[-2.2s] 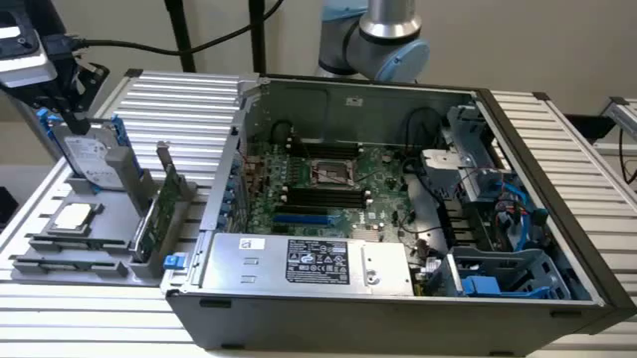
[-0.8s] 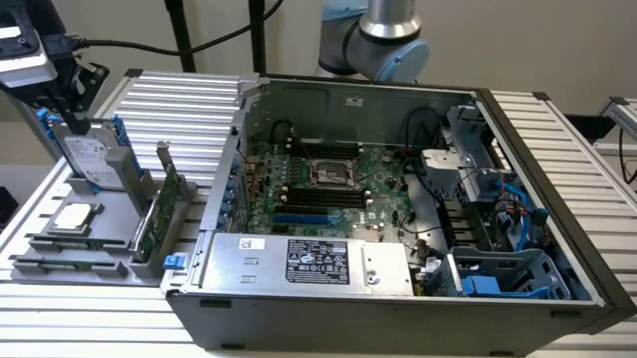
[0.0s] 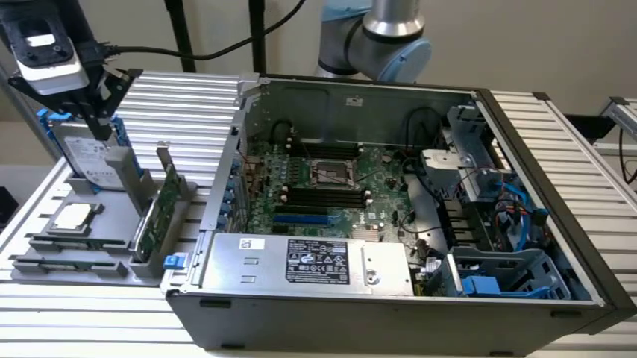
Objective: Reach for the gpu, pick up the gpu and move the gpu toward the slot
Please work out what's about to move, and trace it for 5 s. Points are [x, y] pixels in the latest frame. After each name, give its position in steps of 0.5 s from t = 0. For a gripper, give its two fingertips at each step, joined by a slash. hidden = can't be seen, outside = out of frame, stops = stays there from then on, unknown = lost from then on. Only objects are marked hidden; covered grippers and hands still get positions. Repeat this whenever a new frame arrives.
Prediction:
black two-finger gripper: [99, 140]/[108, 138] [112, 145]/[120, 143] [121, 150]/[129, 148] [125, 156]/[133, 154] [127, 159]/[135, 157] [127, 161]/[135, 159] [127, 161]/[135, 159] [127, 161]/[135, 159] [121, 160]/[142, 160] [116, 161]/[146, 162] [116, 167]/[146, 168]

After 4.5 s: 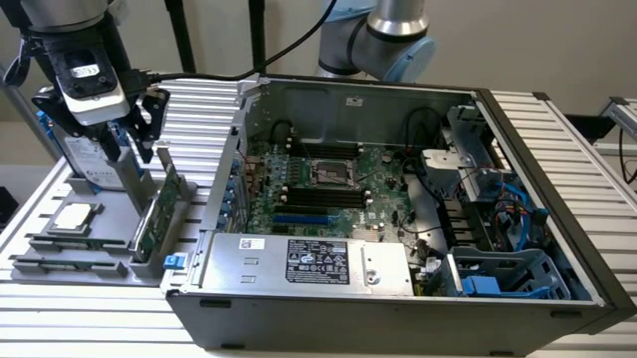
black two-finger gripper: [116, 161]/[146, 162] [116, 167]/[146, 168] [118, 172]/[147, 173] [119, 178]/[148, 179] [121, 183]/[150, 184] [123, 189]/[151, 189] [126, 194]/[153, 194] [128, 199]/[155, 199] [132, 203]/[158, 203] [134, 207]/[161, 207] [135, 209]/[162, 209]

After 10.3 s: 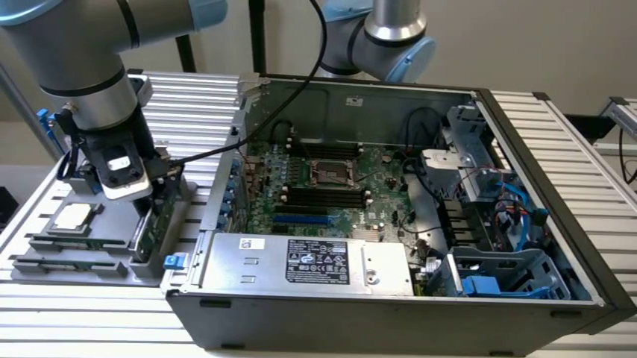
green graphics card: [157, 216] [156, 214] [155, 212] [154, 210] [150, 203] [145, 196] [141, 189] [138, 180] [140, 168] [149, 154] [160, 142]
black two-finger gripper: [145, 216]/[157, 214] [144, 214]/[156, 212] [143, 212]/[155, 210] [142, 211]/[154, 208] [138, 202]/[151, 199] [134, 193]/[148, 190] [130, 183]/[144, 180] [127, 172]/[142, 169] [127, 158]/[144, 156] [136, 143]/[154, 142] [149, 129]/[167, 129]

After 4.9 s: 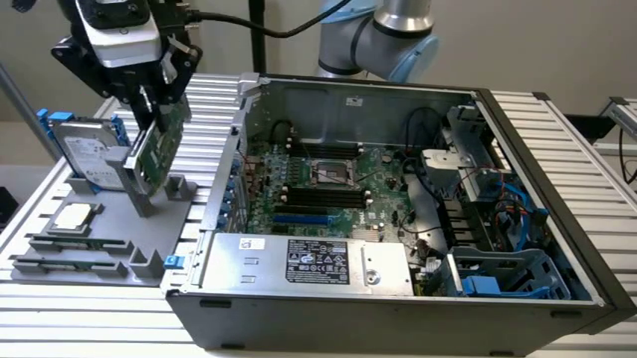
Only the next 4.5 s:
green graphics card: [157, 142] [173, 139] [189, 136] [205, 133] [221, 130] [244, 131] [262, 131] [287, 132] [310, 132] [329, 132]
black two-finger gripper: [145, 130]/[163, 130] [163, 125]/[181, 125] [181, 119]/[199, 120] [198, 114]/[216, 115] [216, 108]/[234, 110] [240, 109]/[257, 111] [259, 109]/[276, 111] [283, 112]/[300, 113] [305, 113]/[321, 115] [324, 114]/[340, 116]

